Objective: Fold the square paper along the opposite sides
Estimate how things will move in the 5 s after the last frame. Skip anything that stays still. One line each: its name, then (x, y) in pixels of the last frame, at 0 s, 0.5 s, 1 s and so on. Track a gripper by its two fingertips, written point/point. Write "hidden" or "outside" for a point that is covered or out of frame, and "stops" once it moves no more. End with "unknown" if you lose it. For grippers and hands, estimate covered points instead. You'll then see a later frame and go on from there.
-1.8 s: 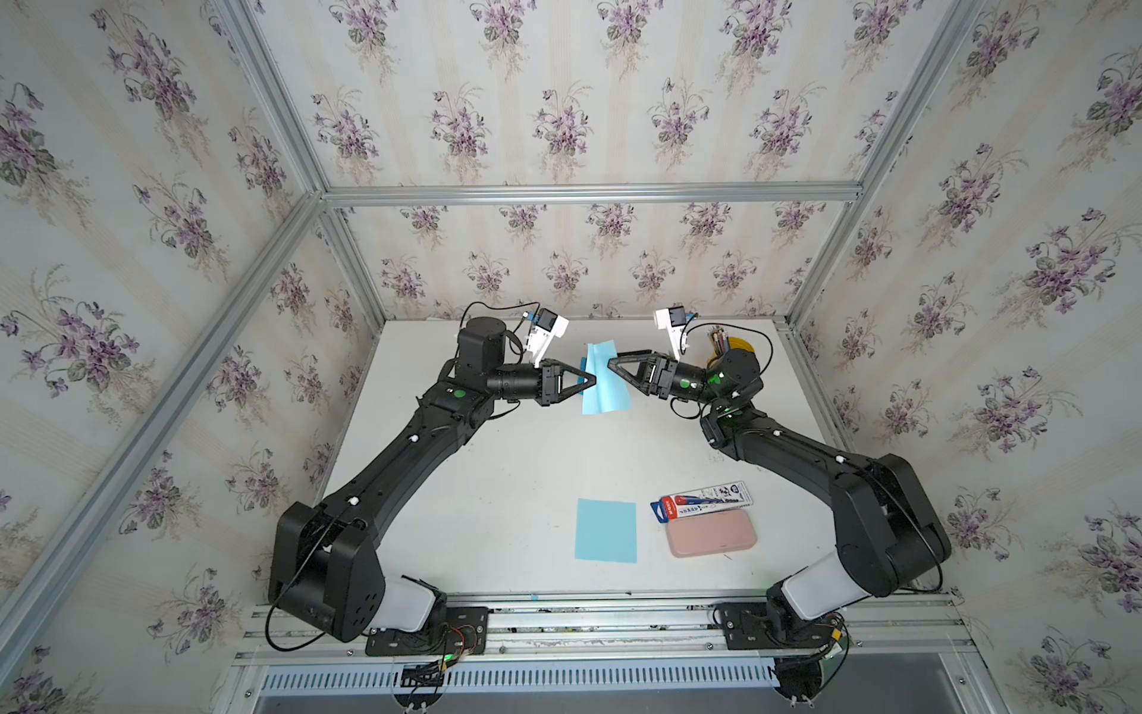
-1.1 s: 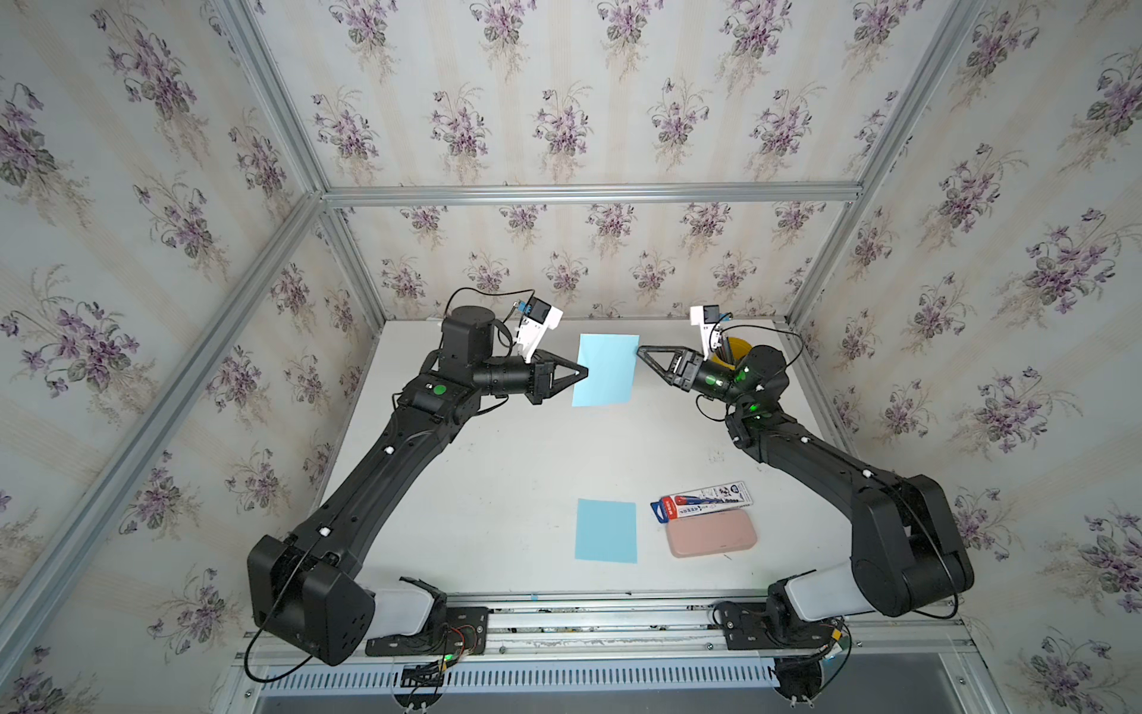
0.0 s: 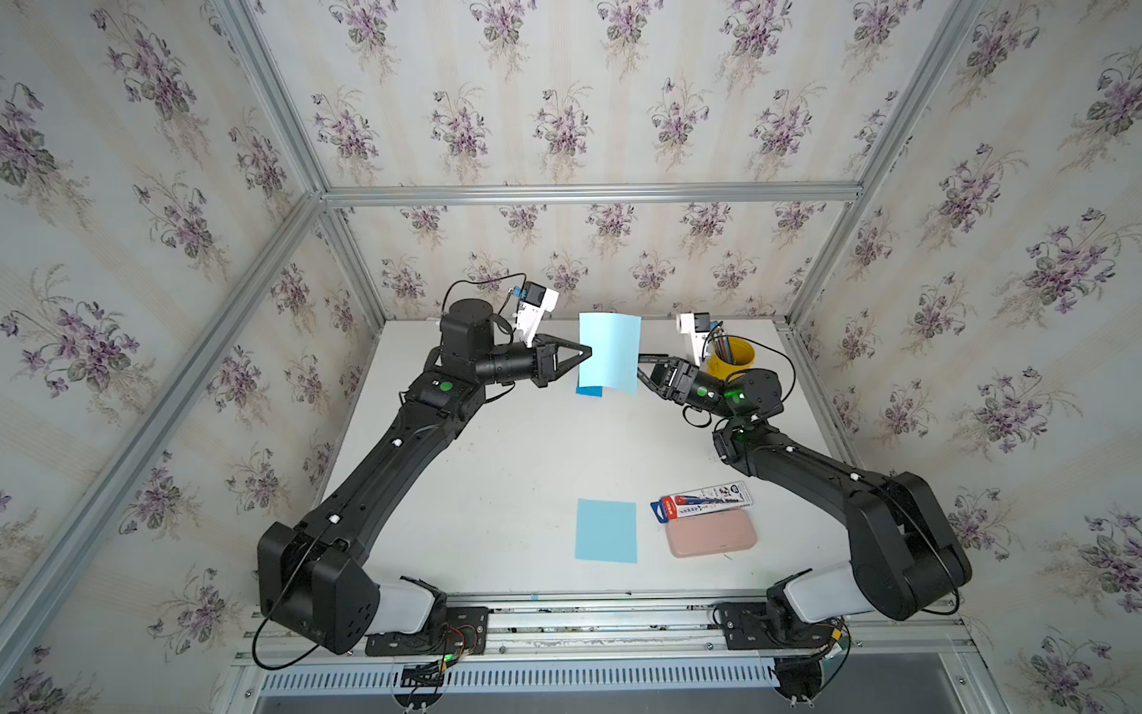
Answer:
robot's right gripper: (628, 361)/(623, 358) (608, 356)/(602, 353) (601, 351)/(592, 350) (596, 356)/(588, 355) (598, 359)/(591, 357) (596, 352)/(590, 351) (596, 348)/(591, 347) (594, 348)/(590, 347) (582, 355)/(580, 353) (583, 355)/(581, 353) (605, 345)/(597, 342)

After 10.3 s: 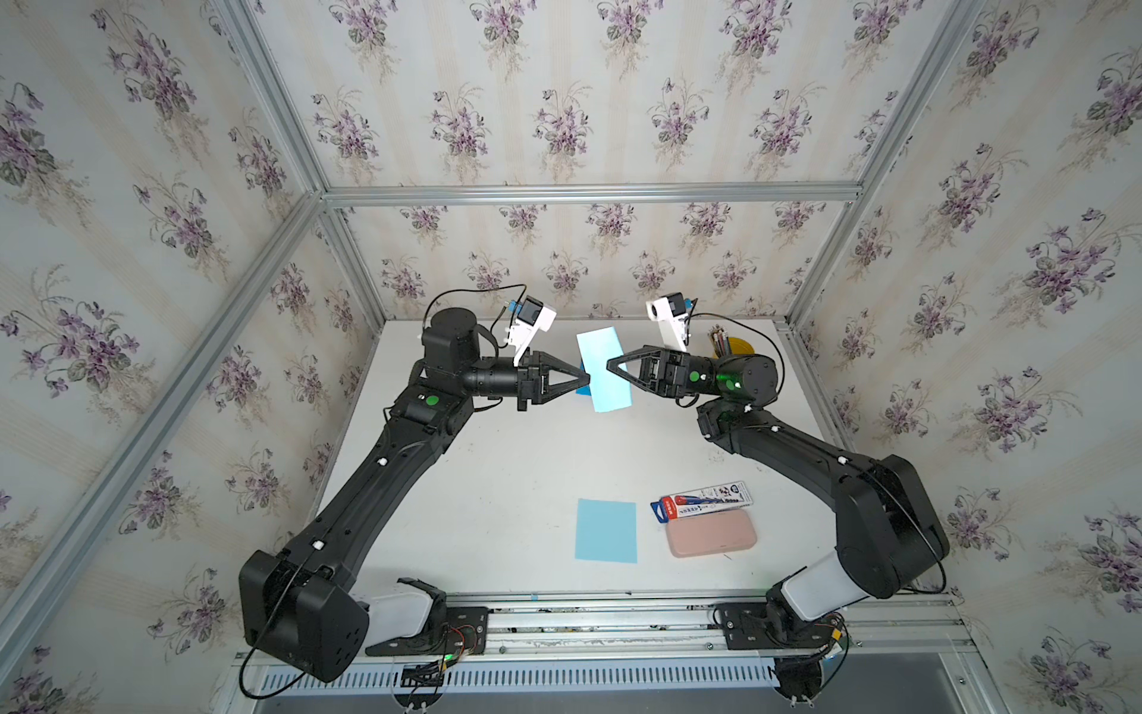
light blue paper: (605, 369) (605, 368) (605, 365) (607, 362) (610, 362) (610, 362) (610, 364) (610, 370) (593, 413) (573, 456) (564, 460)
robot's left gripper: (588, 378)/(588, 378) (588, 370)/(590, 380) (593, 359)/(597, 366) (596, 361)/(598, 364) (600, 355)/(605, 367) (606, 361)/(607, 364) (605, 363)/(605, 363) (603, 370)/(603, 370) (593, 407)/(593, 408) (571, 459)/(572, 459) (564, 456)/(564, 456)
robot's right gripper: (608, 364)/(608, 364) (610, 362)/(609, 362) (610, 360)/(609, 360) (611, 358)/(611, 358) (615, 355)/(614, 355) (615, 356)/(614, 356) (615, 356)/(615, 356) (626, 359)/(616, 356) (648, 373)/(649, 374) (629, 404)/(638, 404) (595, 448)/(601, 442)

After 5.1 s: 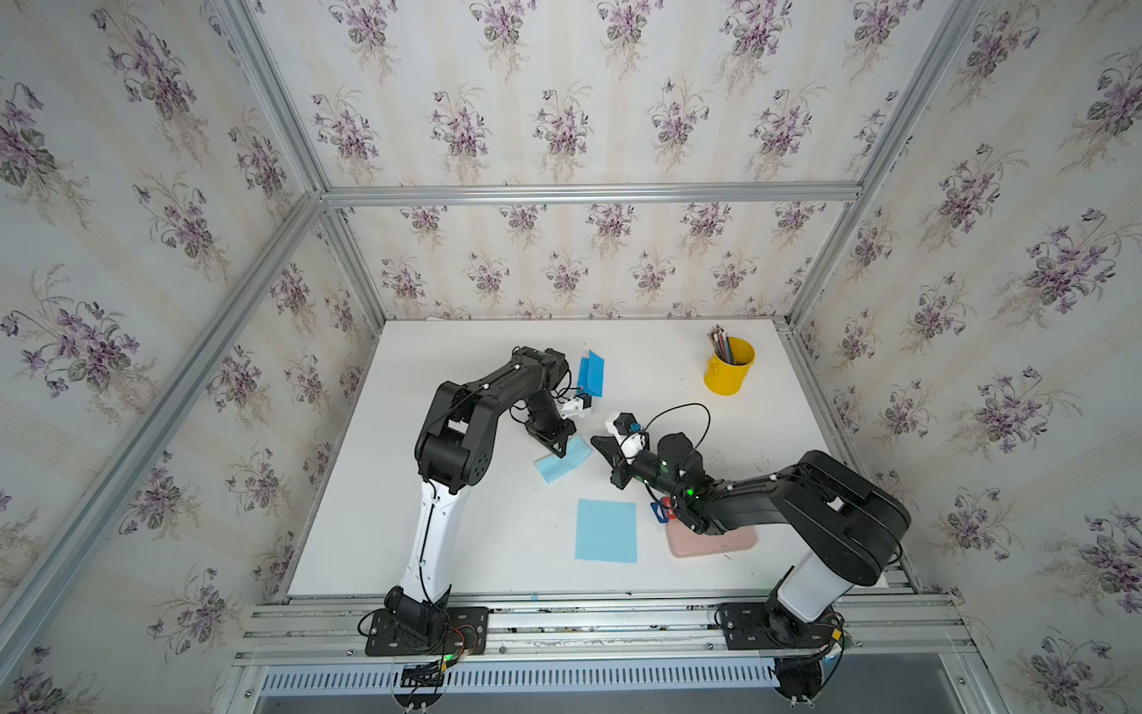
robot's right gripper: (592, 441)/(592, 441) (569, 454)/(570, 453) (563, 455)/(564, 454) (561, 452)/(561, 452) (564, 459)/(564, 458) (576, 465)/(577, 465) (557, 453)/(558, 452) (554, 458)/(555, 457) (554, 460)/(555, 459) (549, 469)/(550, 469) (545, 469)/(545, 469)

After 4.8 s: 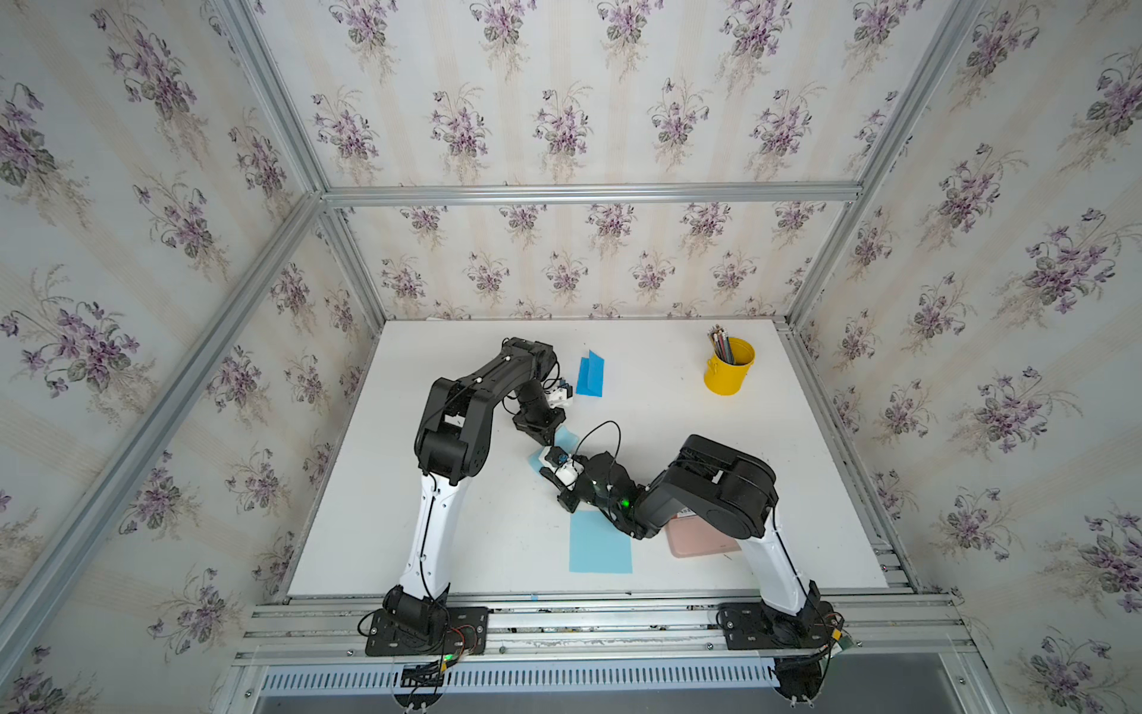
light blue paper: (553, 452) (548, 450) (547, 449) (549, 448) (551, 446) (564, 441) (577, 439) stops
robot's left gripper: (550, 448)/(550, 448) (540, 447)/(541, 448) (550, 446)/(551, 446) (552, 444)/(552, 444) (548, 443)/(548, 443) (557, 437)/(557, 438) (580, 436)/(580, 436) stops
robot's right gripper: (542, 473)/(542, 472) (571, 441)/(571, 441) (561, 437)/(562, 437) (564, 431)/(565, 431) (578, 427)/(579, 427) (607, 434)/(608, 434) (592, 442)/(592, 442) (588, 446)/(588, 445) (585, 443)/(585, 443) (588, 447)/(588, 447) (599, 454)/(600, 454)

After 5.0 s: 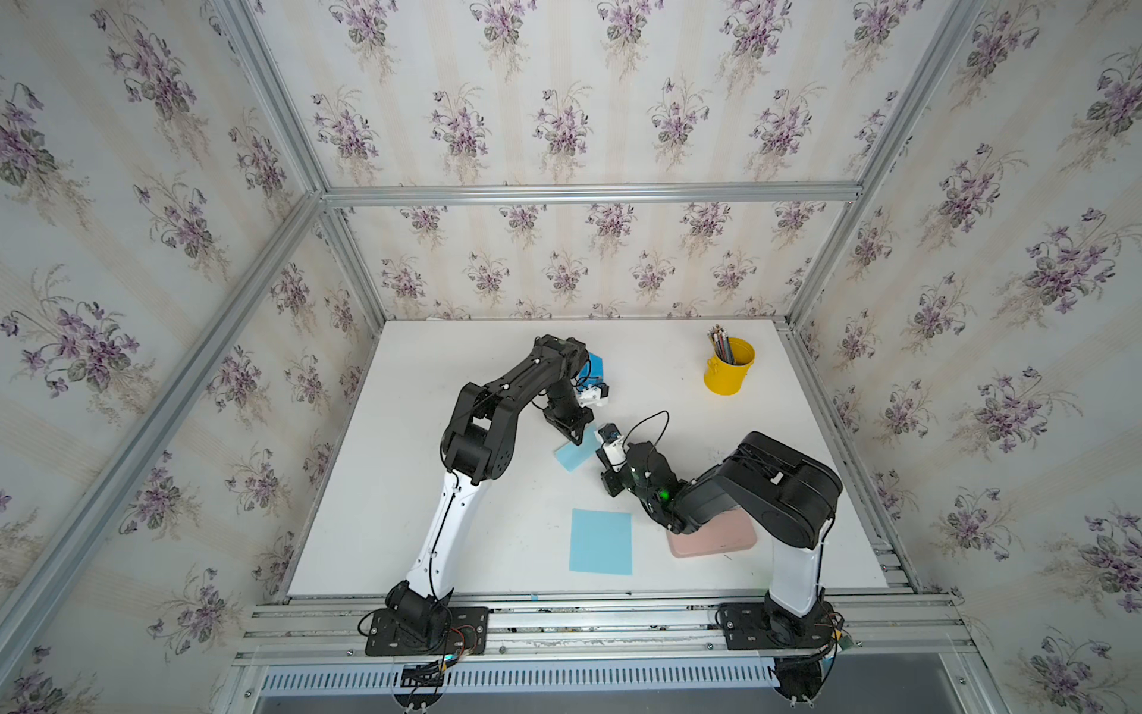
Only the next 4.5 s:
robot's right gripper: (599, 452)/(599, 452) (578, 444)/(579, 444) (581, 449)/(582, 448) (589, 459)/(589, 458) (569, 451)/(569, 451) (568, 459)/(568, 459) (564, 466)/(564, 465) (570, 439)/(571, 438) (609, 437)/(609, 436) (592, 439)/(593, 438)

